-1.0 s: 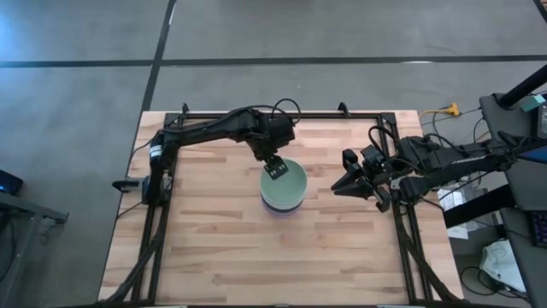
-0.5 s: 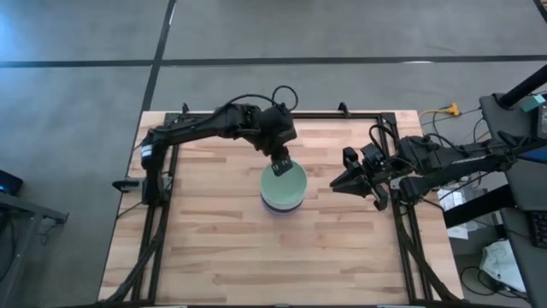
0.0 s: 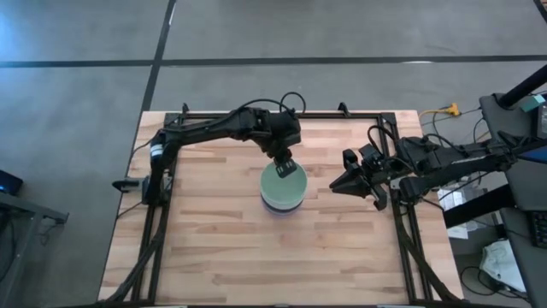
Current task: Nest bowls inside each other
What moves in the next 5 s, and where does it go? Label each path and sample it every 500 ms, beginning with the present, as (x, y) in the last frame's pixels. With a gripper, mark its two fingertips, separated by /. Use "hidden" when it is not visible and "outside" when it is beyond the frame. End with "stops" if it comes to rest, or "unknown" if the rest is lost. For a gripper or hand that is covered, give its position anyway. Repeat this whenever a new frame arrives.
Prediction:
robot's left gripper: (291, 158)/(291, 158) (285, 156)/(285, 156) (268, 131)/(268, 131) (175, 109)/(175, 109) (174, 130)/(174, 130) (189, 151)/(189, 151) (200, 166)/(200, 166) (216, 179)/(216, 179) (219, 183)/(219, 183) stops
robot's right gripper: (333, 189)/(331, 186) (327, 188)/(325, 185) (351, 122)/(351, 122) (459, 80)/(459, 80) (414, 118)/(414, 118) (397, 141)/(397, 141) (380, 147)/(380, 147) (354, 160)/(354, 160) (346, 168)/(346, 168) stops

